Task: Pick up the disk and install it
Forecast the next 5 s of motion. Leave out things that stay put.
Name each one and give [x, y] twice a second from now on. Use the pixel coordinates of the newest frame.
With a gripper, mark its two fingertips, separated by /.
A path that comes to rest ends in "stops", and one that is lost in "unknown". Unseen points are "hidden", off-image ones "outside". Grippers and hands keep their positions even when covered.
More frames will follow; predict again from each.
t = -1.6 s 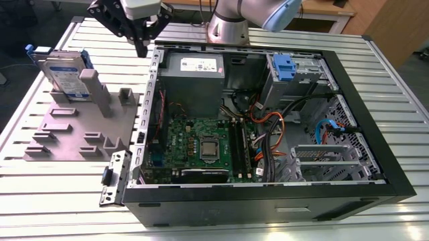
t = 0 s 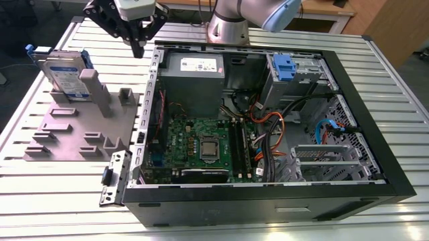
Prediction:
gripper: [142, 55]/[142, 55] [141, 56]/[141, 56] [140, 56]/[139, 56] [138, 56]/[138, 56] [137, 56]/[136, 56] [135, 55]/[134, 55] [134, 53]/[133, 53] [129, 53]/[129, 53] [124, 53]/[123, 53] [121, 53]/[120, 53] [119, 53]/[118, 53]

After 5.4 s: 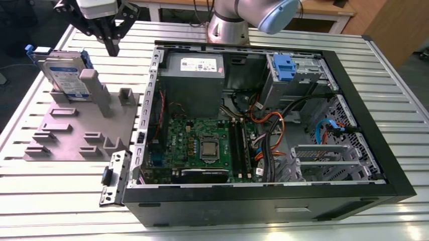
gripper: [117, 54]/[117, 54] [117, 54]/[116, 54] [116, 54]/[116, 54] [116, 54]/[115, 54] [115, 54]/[115, 54] [114, 54]/[114, 54] [111, 54]/[111, 54] [108, 53]/[108, 53] [102, 51]/[102, 51] [99, 50]/[98, 50] [90, 49]/[90, 49]

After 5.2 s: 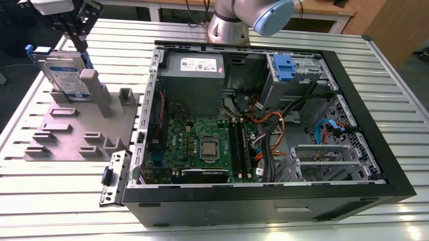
gripper: [87, 49]/[86, 49] [81, 48]/[80, 48] [77, 49]/[76, 49] [69, 50]/[68, 49] [60, 50]/[60, 50] [53, 49]/[53, 49] [48, 48]/[47, 48] stops

